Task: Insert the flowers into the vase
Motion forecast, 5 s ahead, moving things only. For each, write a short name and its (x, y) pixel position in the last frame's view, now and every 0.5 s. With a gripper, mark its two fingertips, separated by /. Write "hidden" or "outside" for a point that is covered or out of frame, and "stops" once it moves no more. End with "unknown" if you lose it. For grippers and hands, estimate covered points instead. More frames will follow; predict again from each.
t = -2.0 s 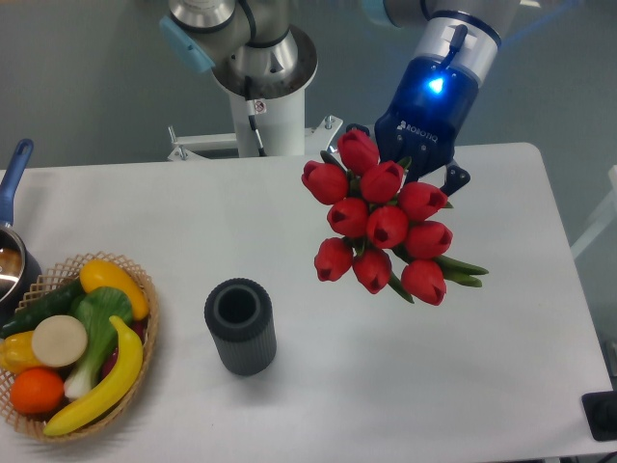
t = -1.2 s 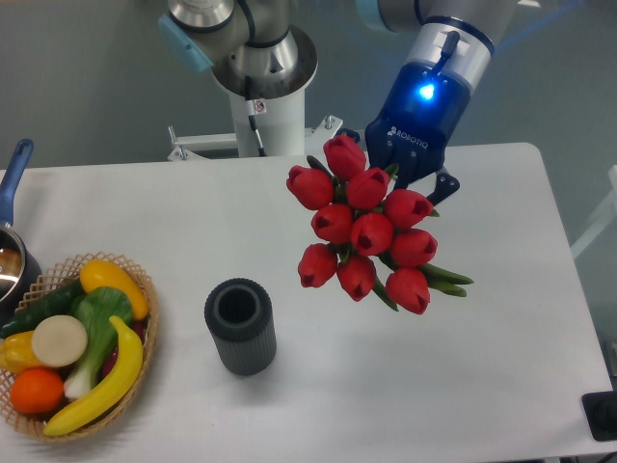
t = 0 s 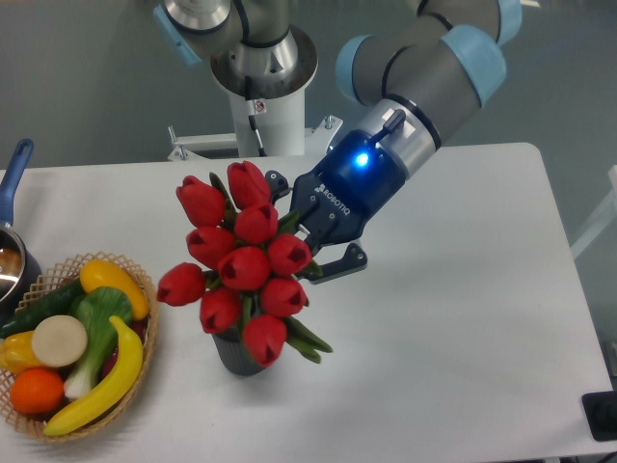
red tulip bouquet: (243, 264) (224, 230) (224, 212) (231, 225) (236, 239) (240, 252) (246, 267) (251, 280) (253, 287) (253, 292) (250, 293)
gripper: (261, 293)/(241, 273) (230, 272)/(215, 251) (217, 262)/(204, 241) (226, 276)/(213, 256) (226, 282)/(213, 263) (230, 294)/(217, 274) (235, 301)/(222, 282) (240, 312)/(227, 293) (241, 317)/(229, 298) stops

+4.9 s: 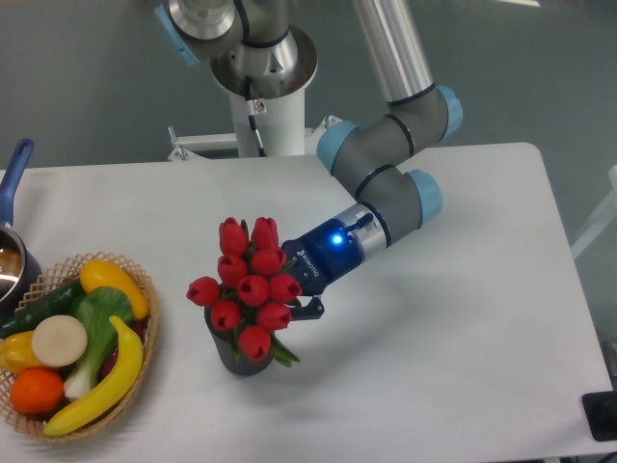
red tulip bouquet: (251, 292) (250, 294) (253, 295) (243, 296) (245, 302) (243, 295) (238, 287) (237, 275) (242, 270) (239, 276) (237, 279)
dark gray ribbed vase: (241, 327) (241, 327) (241, 327) (241, 327) (241, 327) (241, 327) (241, 327) (241, 327) (256, 329) stops
gripper: (241, 319)/(230, 301) (242, 322)/(230, 304) (242, 324)/(229, 304) (244, 325)/(229, 302) (246, 328)/(227, 298) (251, 330)/(226, 293) (261, 333)/(225, 282) (262, 324)/(226, 275) (274, 296)/(237, 254) (283, 293)/(244, 252) (351, 270)/(308, 239)

